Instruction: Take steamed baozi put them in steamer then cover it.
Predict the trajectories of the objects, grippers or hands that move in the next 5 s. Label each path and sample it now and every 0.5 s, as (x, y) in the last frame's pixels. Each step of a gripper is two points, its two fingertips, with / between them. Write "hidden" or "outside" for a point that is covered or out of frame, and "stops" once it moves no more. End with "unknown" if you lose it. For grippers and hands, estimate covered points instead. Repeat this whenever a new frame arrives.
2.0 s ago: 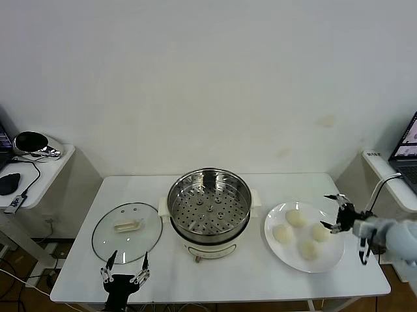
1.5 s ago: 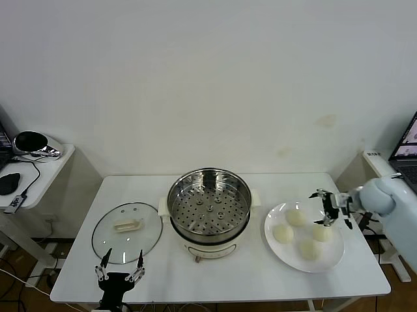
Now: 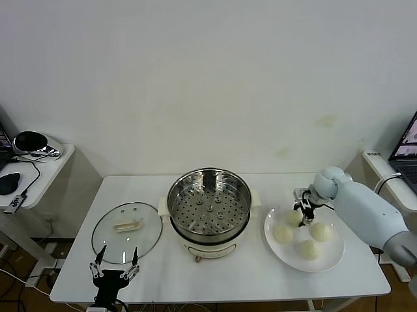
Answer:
white steamed baozi: (295, 218) (292, 197) (288, 176) (264, 176) (236, 182) (207, 189) stops
robot's left gripper: (105, 244)/(136, 247) (106, 245)/(136, 248) (108, 241)/(139, 244) (101, 241)/(132, 244) (94, 242)/(126, 243) (93, 242)/(124, 243) (93, 242)/(125, 243) (92, 239)/(124, 240) (92, 237)/(124, 239) (89, 238)/(121, 240) (85, 241)/(118, 242)
robot's right gripper: (295, 213)/(299, 226) (296, 204)/(300, 217) (286, 165)/(291, 179) (236, 157)/(245, 171) (208, 174)/(221, 184) (201, 186)/(216, 191) (197, 186)/(219, 190) (211, 168)/(232, 181) (268, 173)/(280, 196) (292, 204)/(302, 228) (292, 217)/(301, 240)

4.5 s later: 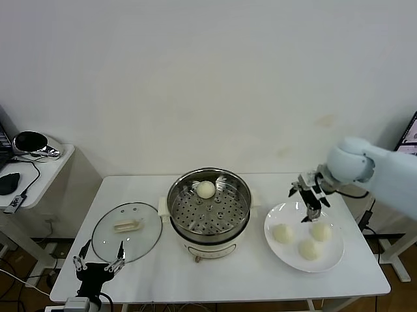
white steamed baozi: (283, 233) (283, 233) (283, 233) (283, 233) (276, 214) (268, 194) (255, 180) (220, 191) (191, 201) (189, 203) (187, 205)
robot's left gripper: (89, 238)/(121, 240) (85, 241)/(118, 242) (84, 242)/(116, 243) (83, 242)/(115, 243) (84, 240)/(116, 241) (86, 235)/(118, 237) (82, 234)/(115, 235) (77, 233)/(111, 234) (78, 233)/(111, 234) (79, 231)/(113, 232) (82, 229)/(115, 231)
robot's right gripper: (292, 204)/(302, 228) (292, 217)/(301, 240) (282, 223)/(290, 245) (280, 225)/(286, 243) (283, 223)/(288, 237) (288, 192)/(293, 207) (242, 172)/(246, 188) (203, 185)/(205, 201) (190, 197)/(191, 212) (191, 189)/(193, 212) (237, 180)/(245, 203)

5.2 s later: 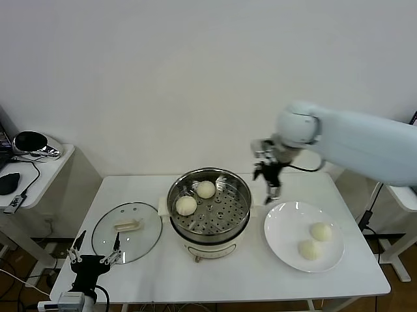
white steamed baozi: (309, 250) (309, 250) (309, 250) (309, 250) (309, 247) (308, 223) (270, 185) (229, 184) (211, 205) (210, 218) (210, 221)
robot's left gripper: (84, 229)/(117, 231) (88, 233)/(121, 235) (84, 236)/(117, 238) (83, 236)/(116, 237) (82, 236)/(116, 237) (84, 234)/(117, 235) (82, 233)/(115, 235) (78, 234)/(112, 235) (77, 235)/(111, 236) stops
robot's right gripper: (265, 185)/(275, 209) (306, 216)/(317, 240) (313, 234)/(324, 258) (307, 239)/(315, 263) (306, 242)/(311, 259) (306, 218)/(311, 235) (267, 167)/(274, 183) (213, 181)/(226, 196) (201, 206)/(219, 215) (198, 220)/(220, 226) (200, 197)/(224, 208)

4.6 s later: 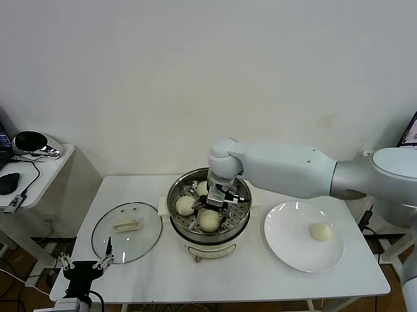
white steamed baozi: (321, 231) (321, 231) (321, 231) (321, 231) (321, 231) (321, 231) (314, 214) (308, 197) (276, 193) (238, 193) (227, 199)
robot's left gripper: (75, 236)/(109, 236) (75, 232)/(109, 233) (83, 230)/(116, 232) (86, 232)/(119, 234) (83, 234)/(116, 236) (81, 234)/(115, 236) (81, 233)/(115, 235) (84, 232)/(117, 234) (85, 231)/(118, 233) (82, 231)/(115, 233) (81, 231)/(114, 233)
robot's right gripper: (197, 219)/(221, 226) (206, 188)/(230, 201) (272, 172)/(284, 195) (317, 205)/(325, 229) (327, 221)/(335, 244) (320, 222)/(325, 243) (321, 224)/(325, 239) (312, 196)/(315, 212) (264, 166)/(266, 183) (228, 179)/(229, 195) (229, 192)/(231, 208)

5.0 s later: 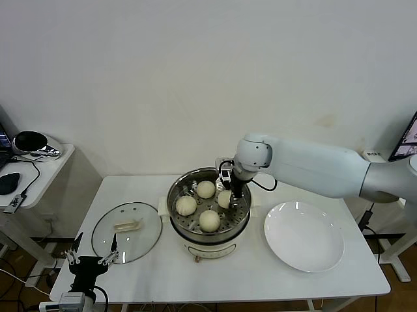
glass lid with cream handle: (127, 233) (127, 233) (127, 233) (127, 233) (127, 233) (127, 233) (127, 233) (127, 233) (127, 233) (118, 229) (129, 215)
robot's left gripper: (81, 231)/(114, 233) (80, 231)/(113, 233) (82, 231)/(115, 232) (83, 229)/(116, 231) (79, 226)/(112, 229) (102, 225)/(119, 239) (119, 214)/(125, 229) (121, 204)/(125, 219) (122, 205)/(125, 215) (118, 208)/(118, 210) (90, 184)/(91, 186)
robot's right gripper: (229, 192)/(231, 208) (229, 190)/(232, 211) (231, 179)/(232, 204) (233, 165)/(222, 190) (279, 174)/(255, 190) (344, 210)/(314, 214) (369, 231)/(337, 231) (374, 240)/(342, 239) (370, 243)/(338, 242) (364, 244)/(332, 244) (357, 243)/(326, 244)

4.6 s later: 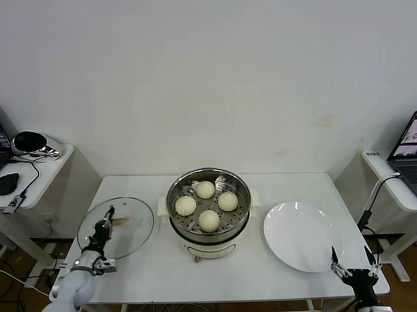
glass lid with cream handle: (116, 228) (133, 212) (149, 196) (182, 198) (201, 198) (208, 200) stops
robot's left gripper: (115, 206)/(115, 207) (87, 176)/(88, 177) (132, 163)/(133, 165) (177, 167)/(178, 169) (199, 167)/(199, 169) (208, 171)/(208, 172) (207, 172)/(207, 173) (208, 173)/(209, 175) (206, 171)/(207, 183) (186, 176)/(200, 196) (127, 211)/(157, 221)
robot's right gripper: (362, 244)/(331, 244) (355, 242)/(325, 244) (355, 241)/(324, 242) (349, 245)/(319, 246) (345, 247)/(315, 250) (343, 249)/(313, 251) (341, 249)/(312, 252) (340, 250)/(311, 253) (337, 250)/(309, 254) (333, 251)/(305, 256) (316, 249)/(289, 254)

